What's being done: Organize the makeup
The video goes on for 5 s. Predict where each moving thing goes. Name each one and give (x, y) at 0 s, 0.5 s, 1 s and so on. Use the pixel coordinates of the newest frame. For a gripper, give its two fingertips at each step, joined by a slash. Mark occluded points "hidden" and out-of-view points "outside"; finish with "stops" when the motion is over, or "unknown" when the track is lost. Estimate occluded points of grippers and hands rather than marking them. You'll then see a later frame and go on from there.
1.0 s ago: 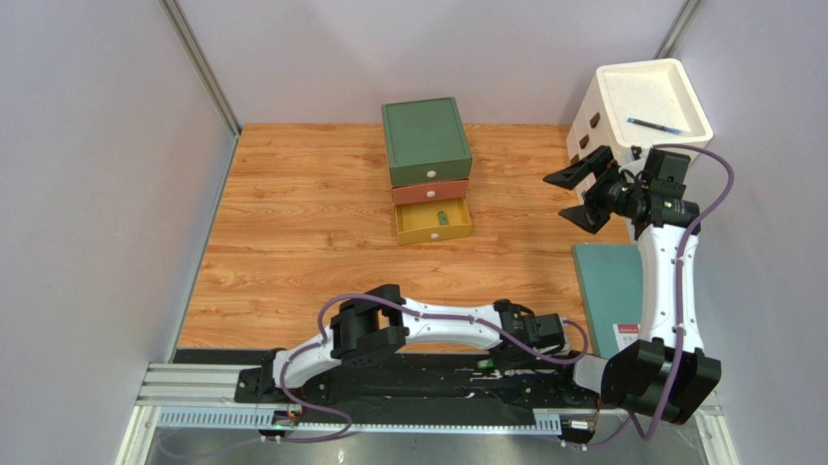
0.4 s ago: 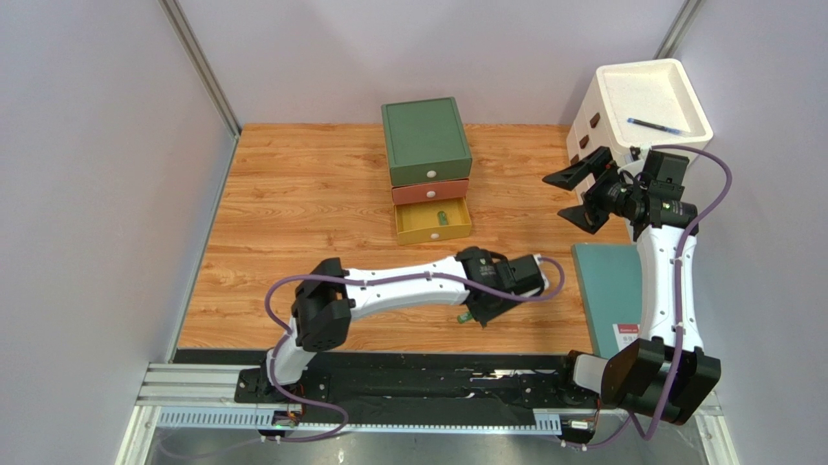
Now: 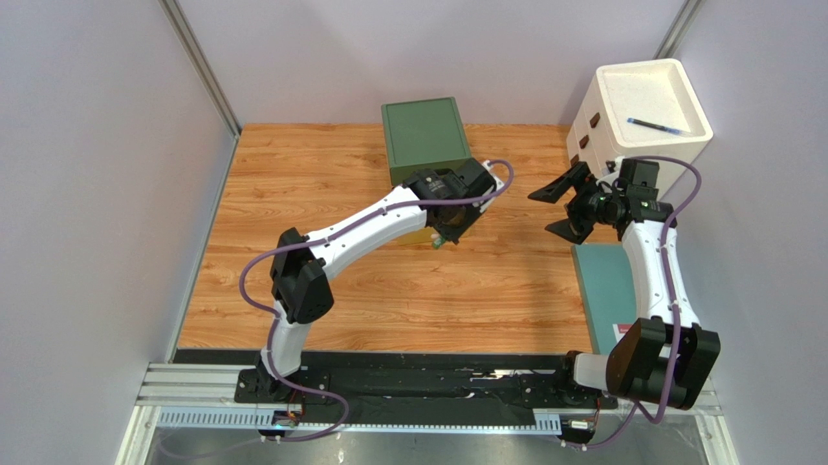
green makeup tube: (440, 239) (433, 213) (431, 217) (427, 221) (425, 220) (439, 224) hidden hidden hidden hidden hidden
small green makeup bottle: hidden (442, 217) (445, 218) (452, 217) (458, 216) (461, 216) (459, 213) hidden hidden hidden hidden
yellow drawer: (433, 222) (433, 222) (433, 222) (433, 222) (433, 222) (433, 222) (433, 220) (431, 211) (430, 203) stops
robot's left gripper: (453, 234)/(453, 234) (443, 206)/(443, 206) (438, 209)/(445, 214) (434, 215)/(434, 215) (400, 250)/(400, 250) (410, 251)/(410, 251) (409, 250)/(409, 250) (404, 236)/(404, 236) (402, 222)/(402, 222) (383, 234)/(399, 226) (363, 193)/(389, 192)
robot's right gripper: (529, 196)/(545, 225) (503, 209)/(524, 232) (504, 210)/(526, 233) (498, 216)/(520, 237) (486, 230)/(486, 230) (476, 235)/(476, 235) (465, 235)/(465, 235) (462, 221)/(462, 221) (459, 210)/(459, 210) (463, 215)/(483, 230) (476, 180)/(509, 188)

